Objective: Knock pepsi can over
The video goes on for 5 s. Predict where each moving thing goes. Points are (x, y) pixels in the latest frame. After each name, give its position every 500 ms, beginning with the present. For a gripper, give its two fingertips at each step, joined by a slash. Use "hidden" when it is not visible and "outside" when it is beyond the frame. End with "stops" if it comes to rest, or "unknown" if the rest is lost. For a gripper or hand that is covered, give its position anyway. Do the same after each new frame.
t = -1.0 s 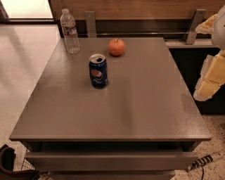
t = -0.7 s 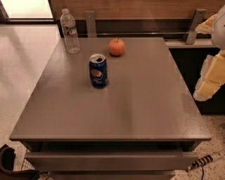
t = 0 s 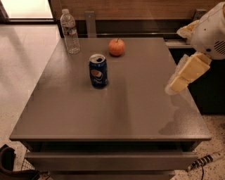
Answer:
blue pepsi can: (98, 71) (98, 71) (98, 71) (98, 71) (98, 71) (98, 71) (98, 71) (98, 71) (98, 71) (95, 73) (92, 73)
white robot gripper with yellow fingers: (168, 91)/(178, 32) (144, 88)/(160, 32) (120, 85)/(142, 32) (103, 83)/(128, 33) (99, 83)/(124, 37) (96, 83)/(121, 42) (94, 84)/(121, 49) (89, 89)/(117, 54) (84, 90)/(109, 59) (85, 81)/(100, 64) (86, 77)/(97, 66)

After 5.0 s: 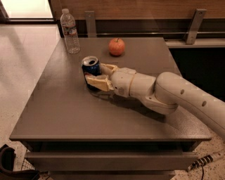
blue pepsi can: (92, 73) (92, 72) (91, 69) (93, 65) (95, 64) (98, 65) (99, 69) (98, 74) (96, 79) (94, 82) (93, 83)
white robot gripper with yellow fingers: (86, 77)/(97, 66) (86, 76)/(96, 65) (86, 73)/(96, 61) (87, 69)/(96, 57) (89, 68)/(97, 57) (91, 70)/(98, 59) (93, 75)/(99, 63) (93, 80)/(99, 68) (91, 85)/(97, 73) (89, 88)/(95, 76) (89, 89)/(94, 77)

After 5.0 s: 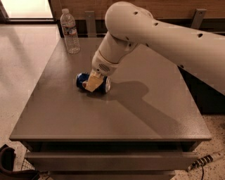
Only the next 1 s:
white robot gripper with yellow fingers: (89, 89)/(94, 77) (88, 91)/(94, 76) (86, 94)/(94, 74)

